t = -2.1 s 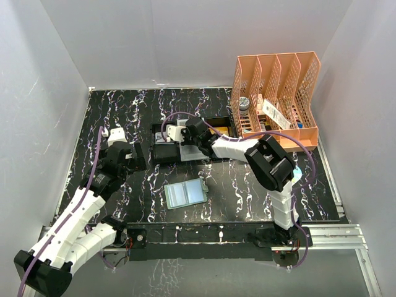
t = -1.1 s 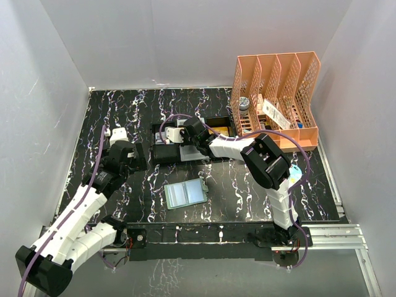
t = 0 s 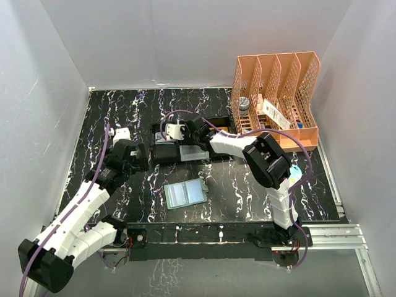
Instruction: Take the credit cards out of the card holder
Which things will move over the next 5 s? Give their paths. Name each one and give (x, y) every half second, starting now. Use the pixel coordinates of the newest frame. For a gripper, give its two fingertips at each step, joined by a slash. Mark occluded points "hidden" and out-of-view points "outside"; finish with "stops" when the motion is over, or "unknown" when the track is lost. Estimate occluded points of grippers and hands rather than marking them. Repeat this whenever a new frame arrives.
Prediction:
robot's left gripper: (118, 165)/(142, 161) (118, 165)/(142, 161) (117, 164)/(141, 160) (116, 164)/(140, 159) (114, 164)/(138, 158) (111, 165)/(135, 158) (110, 164)/(135, 158) (110, 164)/(135, 158) (111, 164)/(135, 158) (129, 169)/(151, 163) (166, 194)/(176, 189)
robot's right gripper: (191, 136)/(193, 126) (191, 138)/(193, 127) (184, 124)/(198, 108) (189, 134)/(208, 129) (170, 182)/(186, 179) (174, 189)/(189, 186) (171, 191)/(185, 188) (170, 192)/(183, 188) (172, 191)/(180, 189) (175, 189)/(180, 189) (175, 188)/(180, 188)

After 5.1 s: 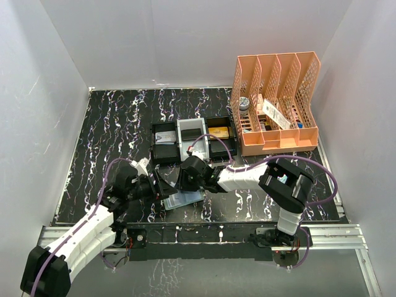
green card holder: (183, 194) (183, 194) (183, 194) (185, 194) (191, 194) stops
silver credit card: (175, 196) (175, 196) (175, 195) (178, 195) (184, 195) stops
robot's left gripper: (169, 195)/(176, 191) (172, 198)/(178, 195) (178, 198)/(182, 196) (186, 196)/(194, 193) (194, 195)/(203, 193) (199, 194)/(208, 194) (171, 183)/(182, 181) (147, 193)/(161, 187) (149, 192)/(162, 187) (150, 191)/(164, 186) (159, 191)/(172, 187)
robot's right gripper: (175, 188)/(180, 188) (175, 188)/(180, 189) (173, 187)/(181, 188) (185, 178)/(199, 180) (195, 177)/(210, 181) (198, 175)/(213, 179) (186, 180)/(197, 182) (171, 191)/(184, 188) (177, 193)/(191, 189) stops

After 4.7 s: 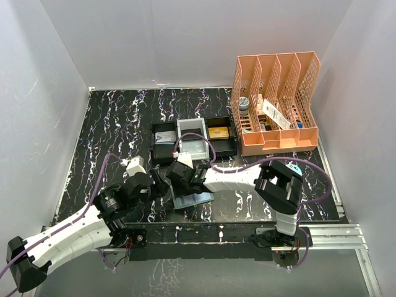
silver credit card: (186, 195) (186, 195) (186, 195) (186, 195) (186, 195) (186, 195) (185, 194) (185, 194) (185, 194) (188, 192) (194, 190)
robot's left gripper: (155, 190)/(168, 185) (162, 192)/(174, 189) (157, 193)/(170, 189) (154, 194)/(167, 189) (160, 192)/(172, 188) (168, 195)/(178, 193) (175, 198)/(182, 197) (177, 199)/(183, 197) (180, 200)/(186, 198) (185, 195)/(192, 194) (197, 191)/(204, 190)
robot's right gripper: (177, 193)/(189, 189) (176, 192)/(188, 189) (174, 192)/(188, 189) (175, 192)/(188, 188) (176, 192)/(188, 189) (174, 191)/(186, 189) (173, 190)/(184, 189) (173, 190)/(184, 189) (173, 189)/(184, 188) (177, 179)/(195, 178) (195, 174)/(209, 177)

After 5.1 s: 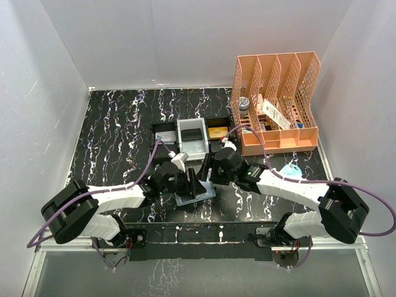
robot's left gripper: (198, 190)/(206, 190) (192, 188)/(201, 187) (189, 190)/(198, 188) (194, 189)/(198, 188) (195, 190)/(196, 189) (194, 191)/(196, 191) (194, 190)/(196, 190) (195, 191)/(197, 191) (196, 193)/(198, 192) (192, 193)/(196, 192) (191, 193)/(195, 192)
robot's right gripper: (196, 177)/(210, 179) (198, 177)/(206, 178) (199, 186)/(206, 186) (201, 188)/(207, 189) (200, 186)/(207, 186) (201, 186)/(208, 186) (202, 197)/(207, 198) (200, 183)/(207, 184) (205, 178)/(215, 178) (205, 187)/(213, 188) (202, 178)/(210, 179)

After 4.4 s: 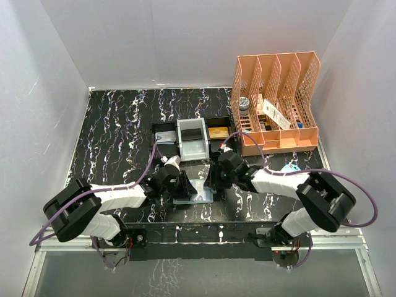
silver credit card: (197, 191) (197, 191) (196, 191) (196, 191) (196, 191) (194, 190) (194, 189) (194, 190) (186, 183) (183, 177) (186, 170)
robot's left gripper: (192, 193)/(196, 191) (191, 193)/(195, 192) (192, 193)/(196, 192) (193, 193)/(195, 193) (194, 191)/(195, 191) (190, 190)/(190, 190) (190, 190)/(190, 190) (190, 190)/(191, 190) (185, 186)/(186, 185) (180, 181)/(181, 181) (180, 170)/(180, 170)
robot's right gripper: (204, 185)/(212, 185) (205, 177)/(214, 178) (199, 190)/(207, 191) (198, 190)/(205, 191) (199, 190)/(206, 191) (199, 189)/(206, 190) (195, 186)/(203, 187) (197, 187)/(205, 188) (197, 181)/(210, 182) (200, 176)/(214, 176) (201, 175)/(213, 174)

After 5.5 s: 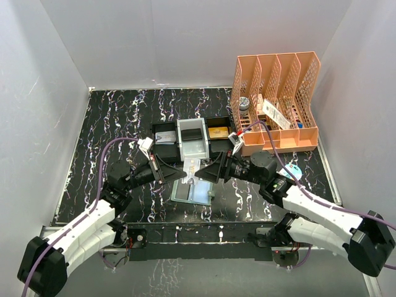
silver credit card: (191, 171) (190, 171) (189, 171) (193, 170) (197, 146) (187, 143) hidden hidden hidden hidden hidden
robot's left gripper: (186, 173)/(186, 173) (185, 173)/(185, 173) (185, 174)/(185, 174) (174, 173)/(182, 172) (145, 162)/(167, 159) (109, 161)/(131, 152) (105, 162)/(127, 153) (104, 162)/(126, 152) (101, 162)/(124, 153) (97, 164)/(120, 154) (99, 164)/(121, 154)
robot's right gripper: (195, 173)/(202, 170) (191, 173)/(193, 173) (191, 173)/(191, 173) (194, 172)/(195, 172) (197, 148)/(198, 148) (189, 146)/(190, 145) (166, 141)/(167, 140) (167, 136)/(168, 135) (166, 132)/(167, 131) stops

